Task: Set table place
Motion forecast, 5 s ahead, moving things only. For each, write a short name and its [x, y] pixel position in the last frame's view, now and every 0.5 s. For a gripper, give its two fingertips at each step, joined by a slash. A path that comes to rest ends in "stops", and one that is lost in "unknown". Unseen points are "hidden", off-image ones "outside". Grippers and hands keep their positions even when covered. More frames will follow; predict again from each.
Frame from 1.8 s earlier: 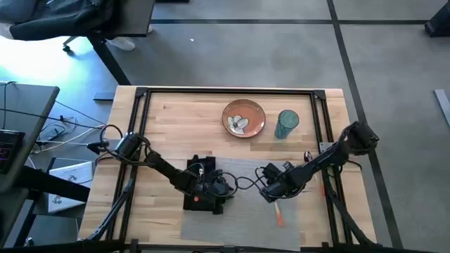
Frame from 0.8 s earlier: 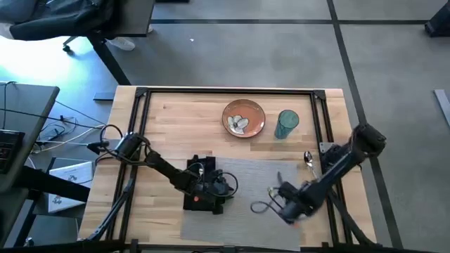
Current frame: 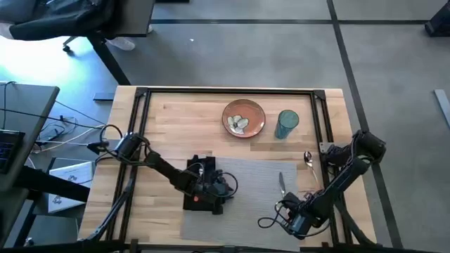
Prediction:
right gripper: [284, 205]/[290, 204] [283, 205]/[288, 204] [281, 205]/[287, 205] [284, 200]/[291, 200] [283, 197]/[291, 197] [279, 195]/[288, 196] [279, 188]/[289, 189] [283, 177]/[294, 178] [285, 172]/[296, 172] [286, 172]/[296, 171] [290, 170]/[300, 168]

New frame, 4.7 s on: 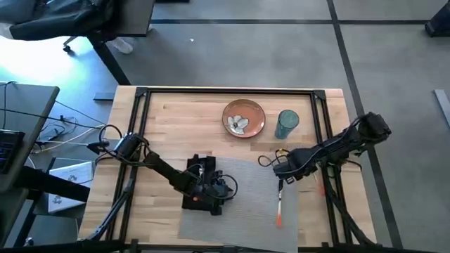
spoon with orange handle: [314, 173] [314, 173] [314, 173] [314, 173] [314, 173] [310, 173] [301, 174] [298, 174] [299, 175] [296, 184] [292, 193]
right gripper: [286, 171]/[297, 170] [292, 169]/[303, 166] [299, 166]/[309, 162] [302, 164]/[312, 160] [304, 162]/[312, 159] [302, 161]/[307, 159] [290, 161]/[295, 158] [288, 162]/[292, 160] [288, 165]/[292, 162] [287, 174]/[291, 172] [285, 183]/[290, 181]

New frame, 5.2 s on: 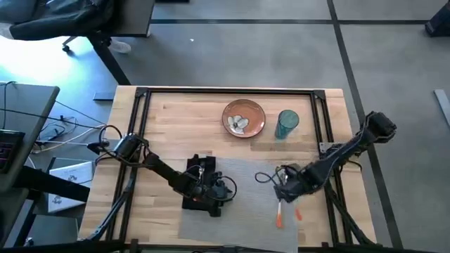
brown plate with white flower: [243, 118] [243, 118] [243, 118] [243, 118] [243, 118] [243, 118] [244, 117] [242, 119] [241, 139] [242, 169] [243, 189]
left gripper: [222, 191]/[222, 187] [222, 191]/[222, 187] [222, 191]/[222, 187] [225, 184]/[225, 171] [230, 171]/[229, 146] [235, 160]/[233, 125] [239, 154]/[237, 125] [238, 144]/[237, 130] [234, 157]/[235, 151] [229, 187]/[231, 180] [229, 206]/[232, 200]
right gripper: [285, 186]/[289, 185] [285, 188]/[290, 187] [285, 190]/[290, 189] [282, 188]/[288, 186] [275, 183]/[284, 180] [269, 180]/[280, 175] [266, 182]/[276, 178] [266, 184]/[276, 180] [269, 185]/[278, 181] stops

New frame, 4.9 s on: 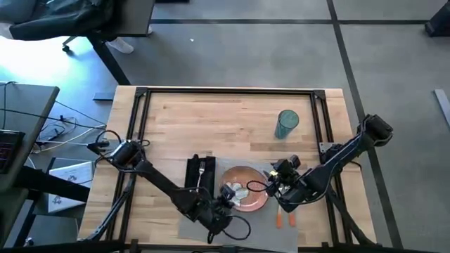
brown plate with white flower: [243, 188] [242, 193] [241, 196] [240, 197] [240, 197] [239, 196] stops
left gripper: [229, 205]/[232, 199] [229, 210]/[232, 203] [222, 218]/[227, 204] [207, 232]/[213, 200] [181, 234]/[188, 207] [180, 231]/[183, 209] [178, 228]/[180, 208] [176, 225]/[178, 207] [179, 216]/[181, 200] [183, 208]/[185, 193] [185, 206]/[186, 193]
right gripper: [271, 187]/[281, 183] [271, 188]/[279, 184] [269, 187]/[276, 183] [265, 183]/[271, 179] [262, 180]/[266, 176] [258, 179]/[262, 175] [262, 170]/[266, 164] [267, 160]/[270, 151] [273, 145]/[279, 131] [280, 134]/[287, 117] [286, 139]/[291, 122]

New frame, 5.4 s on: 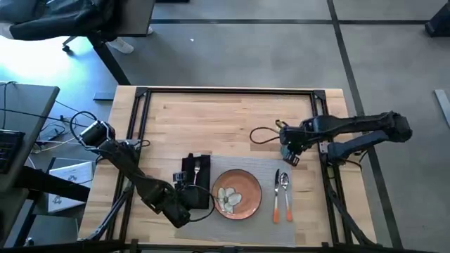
left gripper: [185, 206]/[186, 193] [185, 206]/[186, 193] [187, 180]/[188, 170] [190, 154]/[190, 148] [191, 133]/[191, 131] [186, 134]/[186, 132] [186, 135]/[186, 132] [185, 135]/[185, 133] [185, 139]/[185, 137] [184, 145]/[184, 143] [183, 145]/[183, 143]
right gripper: [286, 150]/[291, 134] [287, 151]/[292, 134] [285, 149]/[289, 137] [283, 147]/[285, 140] [283, 146]/[283, 143] [286, 146]/[287, 144] [284, 147]/[285, 145] stops

